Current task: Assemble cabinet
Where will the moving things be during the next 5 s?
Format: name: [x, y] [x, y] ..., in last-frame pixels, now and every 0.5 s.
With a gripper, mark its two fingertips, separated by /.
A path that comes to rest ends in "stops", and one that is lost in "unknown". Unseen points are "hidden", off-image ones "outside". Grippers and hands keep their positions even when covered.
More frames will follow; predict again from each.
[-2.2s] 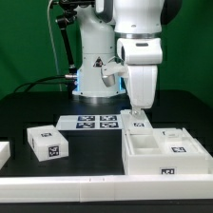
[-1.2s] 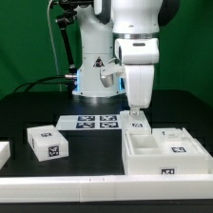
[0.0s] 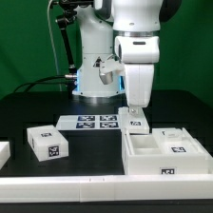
white cabinet door: [134, 119] [134, 120] [137, 121] [137, 122] [137, 122] [138, 123] [138, 126] [140, 130] [142, 133] [143, 136] [146, 141]
gripper: [133, 113]/[132, 112] [133, 114]/[133, 113] [135, 115]/[135, 114] [136, 116]/[135, 115] [136, 116]/[135, 115] [137, 116]/[137, 115] [136, 121]/[136, 120] [138, 124]/[138, 123] [140, 126]/[139, 125] [141, 130]/[141, 129] [145, 137]/[144, 136]

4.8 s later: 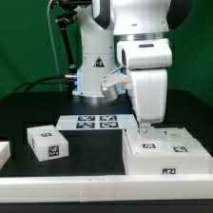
gripper: [143, 134]/[143, 133] [145, 138]/[145, 137] [146, 137]/[142, 128] [138, 114]/[139, 104] [146, 110]/[154, 105] [146, 111]/[154, 105] [144, 112]/[156, 106] [143, 113]/[155, 107] [143, 113]/[155, 107] [144, 113]/[170, 107] [143, 113]/[177, 107]

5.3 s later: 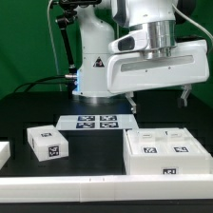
white cabinet door: [146, 142] [146, 142] [146, 142] [146, 142] [146, 142] [146, 142] [146, 142] [145, 142] [142, 140] [142, 137] [142, 134]
white cabinet body: [165, 152] [165, 152] [165, 152] [165, 152] [165, 152] [165, 152] [165, 152] [164, 152] [161, 151] [160, 148] [160, 146]
gripper: [140, 113]/[179, 108] [143, 114]/[183, 110] [141, 118]/[180, 115] [133, 127]/[173, 125] [132, 132]/[172, 131] [132, 143]/[172, 141] [131, 149]/[171, 147] [130, 151]/[170, 147] [141, 150]/[160, 148] [150, 149]/[150, 149] [151, 137]/[151, 137]

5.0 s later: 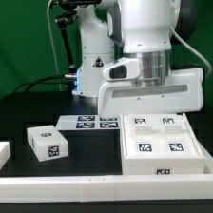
white cabinet door: [142, 134] [143, 132] [144, 129] [142, 127] [143, 127] [140, 139] [138, 146] stops
white cabinet body: [160, 146] [160, 142] [160, 138] [156, 133] [158, 133] [156, 138] [156, 140] stops
gripper: [151, 137]/[151, 137] [150, 117]/[150, 117] [150, 118]/[150, 118] [147, 101]/[147, 101] [149, 100]/[149, 100] [149, 91]/[149, 90] [141, 91]/[156, 90] [116, 103]/[155, 98] [77, 110]/[117, 104] [69, 108]/[110, 102] [44, 117]/[82, 110]

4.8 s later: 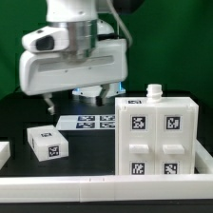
white cabinet top block: [47, 142] [47, 142] [47, 142] [48, 142] [50, 142] [52, 141] [67, 118] [86, 93] [98, 81] [114, 70] [139, 59]
gripper: [60, 112]/[99, 105] [31, 126]/[68, 119] [25, 135]/[62, 127] [27, 142]/[63, 134] [34, 144]/[63, 137] [36, 144]/[61, 138] [50, 123]/[76, 116] [73, 89]/[100, 83] [76, 85]/[104, 79] [96, 69]/[126, 64] [121, 59]/[153, 54]

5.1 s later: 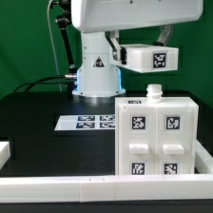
white cabinet top block: [144, 58] [144, 61] [153, 76] [158, 78] [159, 85] [160, 85] [159, 85] [160, 85] [158, 86] [157, 86] [158, 86]
gripper: [124, 59]/[156, 55] [124, 63]/[155, 58] [132, 76]/[164, 71] [138, 80]/[170, 74] [138, 87]/[170, 81] [139, 87]/[171, 81] [138, 87]/[171, 81] [138, 86]/[174, 82] [139, 85]/[177, 85] [144, 83]/[178, 87] [149, 81]/[178, 88]

